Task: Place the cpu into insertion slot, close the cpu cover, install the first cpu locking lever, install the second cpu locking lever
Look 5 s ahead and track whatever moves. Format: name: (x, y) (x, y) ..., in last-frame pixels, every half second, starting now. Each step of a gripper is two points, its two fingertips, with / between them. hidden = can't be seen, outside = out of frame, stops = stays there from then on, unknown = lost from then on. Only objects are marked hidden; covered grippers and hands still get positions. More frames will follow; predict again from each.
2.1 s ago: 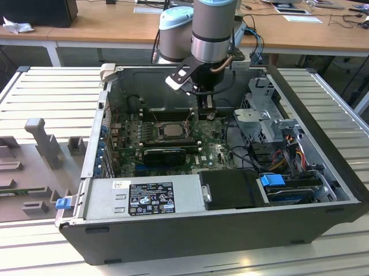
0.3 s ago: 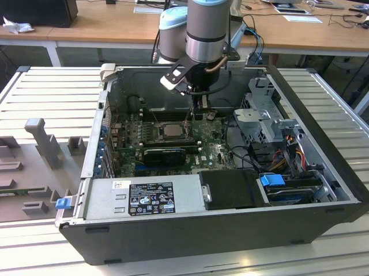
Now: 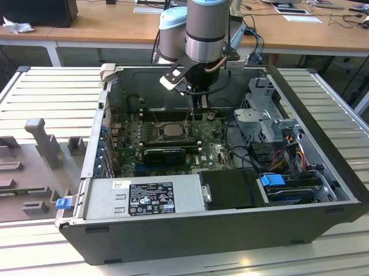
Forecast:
metal cpu cover: (187, 125) (186, 124) (186, 124) (184, 125) (181, 127) (177, 128) (174, 130) stops
metal cpu locking lever: (188, 129) (187, 129) (187, 129) (184, 131) (181, 133) (178, 134) (175, 136) stops
gripper: (197, 120)/(197, 120) (196, 120)/(196, 120) (195, 120)/(195, 120) (194, 120)/(194, 120) (192, 120)/(192, 120) (191, 120)/(191, 120) (189, 120)/(189, 120) (188, 124)/(188, 123) (180, 126)/(180, 126) (173, 128)/(173, 128) (169, 129)/(169, 129)

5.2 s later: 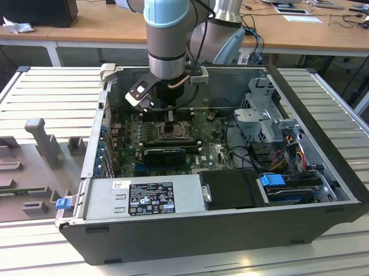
gripper: (169, 130)/(169, 130) (169, 132)/(169, 132) (171, 129)/(171, 128) (174, 129)/(174, 128) (174, 128)/(174, 128) (174, 128)/(174, 128) (174, 128)/(174, 127) (174, 127)/(174, 127) (174, 126)/(174, 126) (174, 126)/(174, 126) (174, 123)/(174, 123)

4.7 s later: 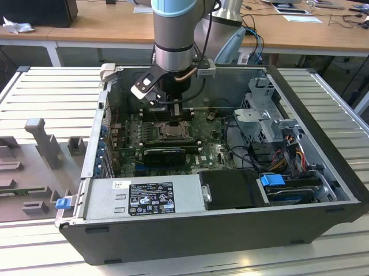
gripper: (174, 126)/(174, 125) (174, 120)/(174, 120) (175, 115)/(175, 115) stops

